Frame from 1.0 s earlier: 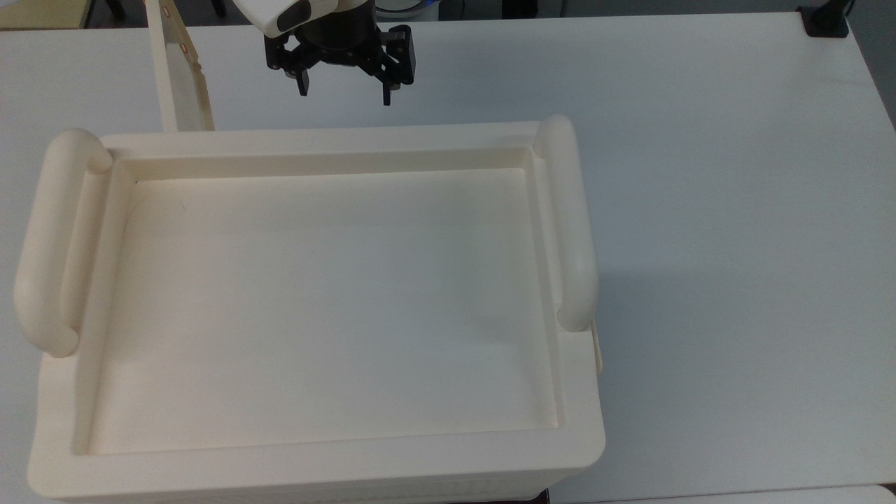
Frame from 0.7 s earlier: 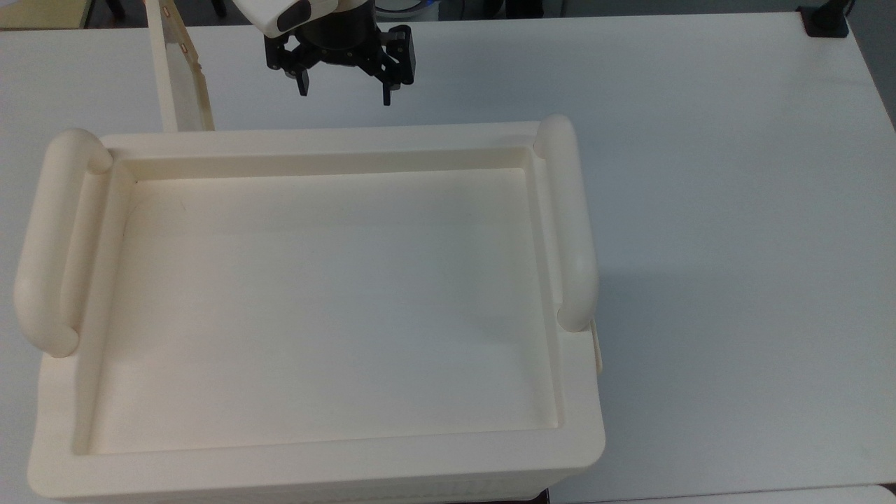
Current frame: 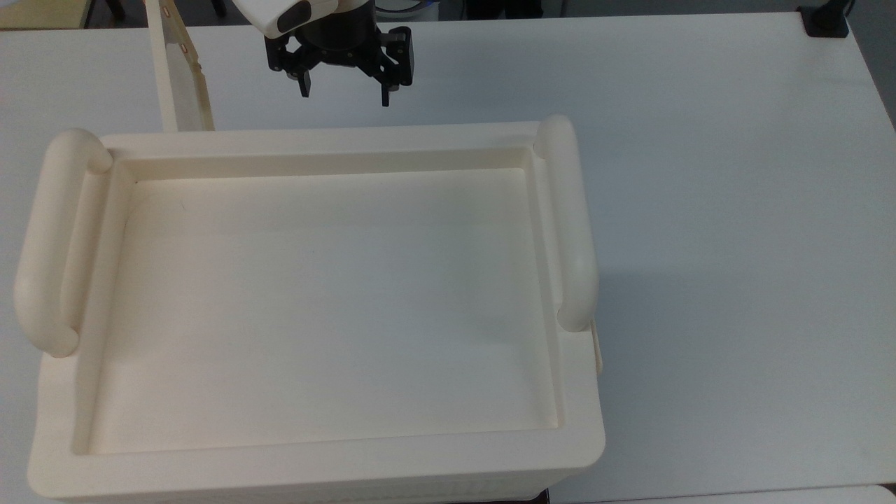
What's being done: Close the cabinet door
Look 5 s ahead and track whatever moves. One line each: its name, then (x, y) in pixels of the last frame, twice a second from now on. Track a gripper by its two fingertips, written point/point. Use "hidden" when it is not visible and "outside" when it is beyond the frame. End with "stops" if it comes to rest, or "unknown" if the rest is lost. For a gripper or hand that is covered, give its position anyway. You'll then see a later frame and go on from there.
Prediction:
cream cabinet door: (182, 106) (182, 106) (182, 106) (182, 106) (182, 106) (182, 106) (187, 107) (305, 115) (342, 177) hidden hidden
gripper: (309, 93)/(384, 102) (335, 104)/(361, 107) (345, 103)/(346, 103) (301, 57)/(302, 57) outside outside (149, 31)/(150, 31) (257, 43)/(258, 43) (273, 76)/(274, 76) (318, 152)/(319, 152) (315, 187)/(317, 187)

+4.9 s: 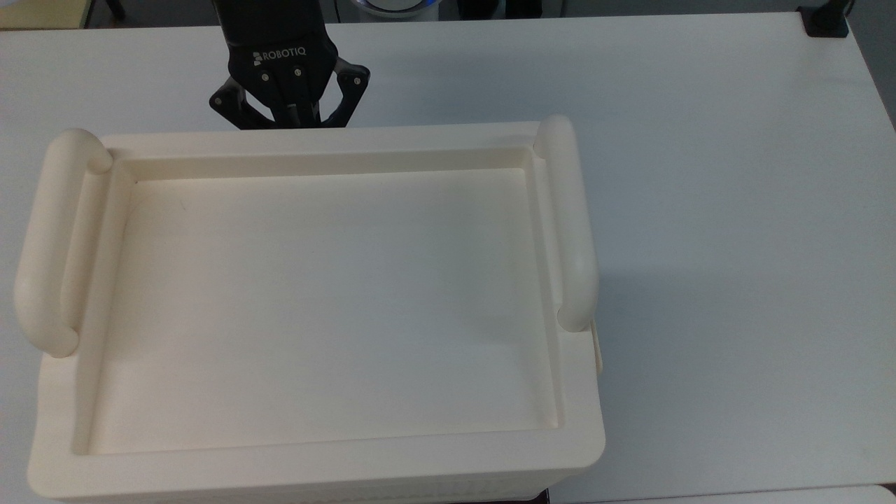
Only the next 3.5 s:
gripper: (316, 187)/(317, 187) (313, 187)/(316, 187) (313, 155)/(315, 154) (322, 89)/(328, 89) (331, 60)/(388, 62) (311, 66)/(391, 71) stops

